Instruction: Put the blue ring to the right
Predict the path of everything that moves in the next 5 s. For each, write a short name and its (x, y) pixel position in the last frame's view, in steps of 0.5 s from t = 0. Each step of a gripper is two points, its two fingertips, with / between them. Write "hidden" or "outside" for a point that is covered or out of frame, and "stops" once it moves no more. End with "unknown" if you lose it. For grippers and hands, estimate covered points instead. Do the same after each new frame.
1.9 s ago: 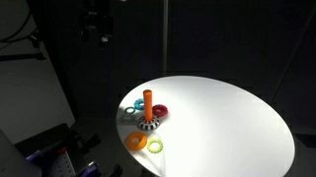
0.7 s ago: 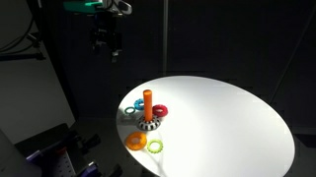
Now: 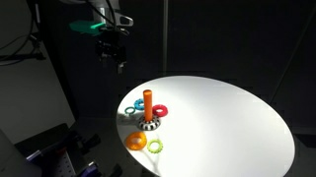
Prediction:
gripper: (119, 73)/(105, 68) (120, 75)/(106, 70) (128, 83)/(115, 77) (135, 90)/(122, 85) (143, 94)/(131, 89) (146, 95)/(134, 90) (147, 99)/(135, 94) (149, 104)/(138, 99) (151, 105)/(139, 101) (152, 106)/(141, 101) (153, 106)/(142, 102)

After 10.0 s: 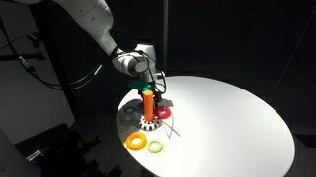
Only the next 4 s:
blue ring: (144, 109) (148, 111) (153, 113) (156, 116) (156, 116) (156, 116) (156, 117) (157, 119) (157, 119)
red ring: (162, 113) (166, 115) (170, 119) (173, 123) stops
orange peg with striped base: (149, 114) (150, 116) (149, 119) (149, 122) (149, 123) (149, 123) (149, 125) (149, 126) (149, 127)
orange ring: (136, 141) (136, 141) (135, 142) (133, 144) (132, 144) (132, 145) (131, 145) stops
lime green ring: (155, 146) (155, 146) (155, 146) (155, 147) (155, 147) (155, 148) (155, 149) (155, 151) (155, 152)
gripper: (157, 107)/(146, 102) (160, 110)/(149, 105) (164, 114)/(153, 108) (167, 117)/(156, 110) (166, 116)/(155, 109) (165, 117)/(154, 110) (165, 119)/(153, 111) (165, 121)/(154, 113) (166, 122)/(154, 114)

